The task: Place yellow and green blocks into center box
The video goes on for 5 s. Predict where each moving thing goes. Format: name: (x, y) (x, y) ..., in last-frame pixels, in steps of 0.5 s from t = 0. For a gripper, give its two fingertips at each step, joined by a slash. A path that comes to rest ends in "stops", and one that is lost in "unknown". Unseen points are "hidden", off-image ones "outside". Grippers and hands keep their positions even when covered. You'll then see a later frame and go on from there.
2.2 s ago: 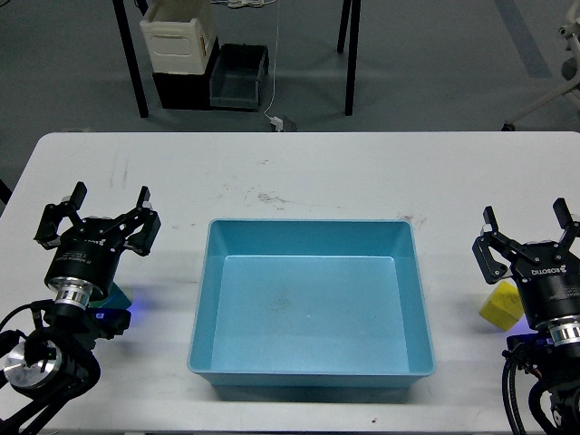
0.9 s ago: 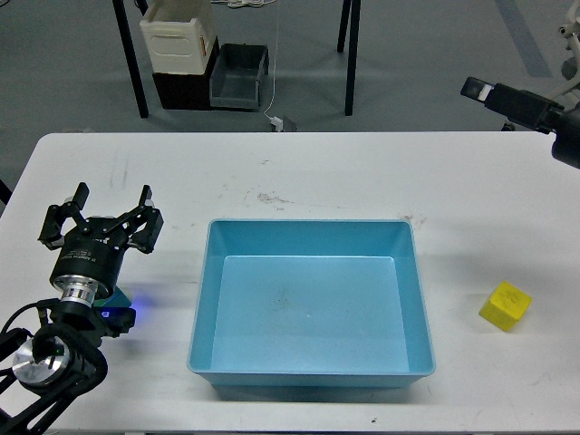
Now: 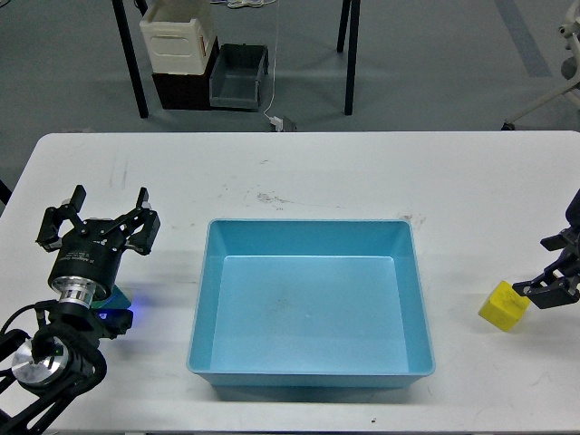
yellow block: (506, 306) (506, 306) (506, 306) (497, 240) (395, 186) (338, 240) (321, 296) (322, 306) stops
robot's left gripper: (89, 187)/(147, 190) (88, 188)/(146, 192) (87, 190)/(145, 193) (87, 190)/(145, 193) (83, 187)/(142, 190) (64, 178)/(124, 179) (57, 174)/(117, 174) (18, 121)/(89, 141) outside/(48, 107) (43, 4)/(52, 51) (128, 72)/(104, 75)
robot's right gripper: (520, 287)/(546, 247) (498, 322)/(519, 280) (497, 323)/(513, 293) (502, 286)/(506, 280) (409, 145)/(411, 138) (325, 269)/(326, 261) (323, 326)/(329, 275) (282, 230)/(305, 188) (214, 127)/(244, 116) (465, 18)/(425, 65) (546, 121)/(488, 156)

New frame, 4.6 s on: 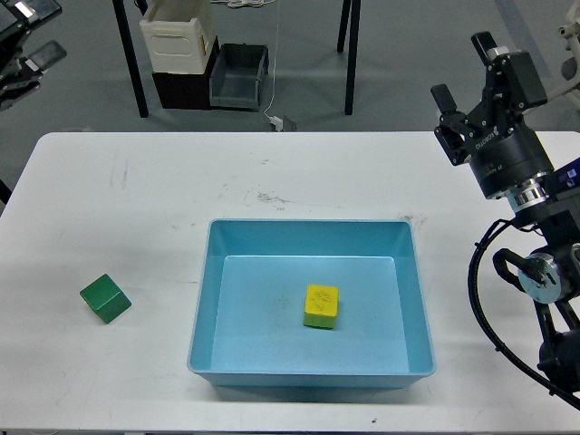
green block: (106, 298) (106, 298) (106, 298) (106, 298) (108, 300) (111, 285) (144, 234) (226, 220) (282, 270) (283, 283) (285, 297)
robot's left gripper: (49, 1)/(54, 44) (134, 91)/(107, 87) (104, 250)/(73, 210) (101, 296)/(73, 257) (119, 305)/(93, 270) (122, 298)/(117, 290) (132, 184)/(126, 177) (260, 220)/(257, 209) (303, 273)/(301, 259) (295, 307)/(288, 260) (319, 276)/(300, 231)
robot's right gripper: (476, 35)/(436, 82) (550, 128)/(492, 162) (564, 158)/(506, 190) (558, 166)/(501, 197) (557, 166)/(500, 198) (557, 167)/(501, 198) (556, 167)/(499, 199) (546, 178)/(491, 209) (540, 177)/(487, 209) (532, 172)/(479, 204) (520, 169)/(467, 203)

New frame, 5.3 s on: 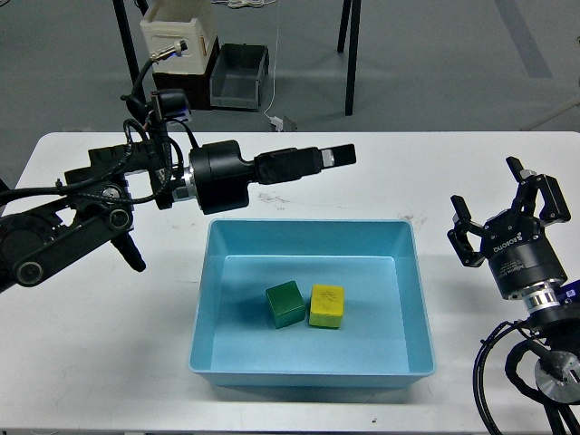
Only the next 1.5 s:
robot's left gripper: (351, 149)/(328, 153) (163, 74)/(200, 118) (72, 148)/(137, 166) (94, 190)/(155, 201)
robot's right gripper: (510, 160)/(458, 195) (522, 174)/(459, 191) (535, 209)/(473, 217) (545, 223)/(483, 225)

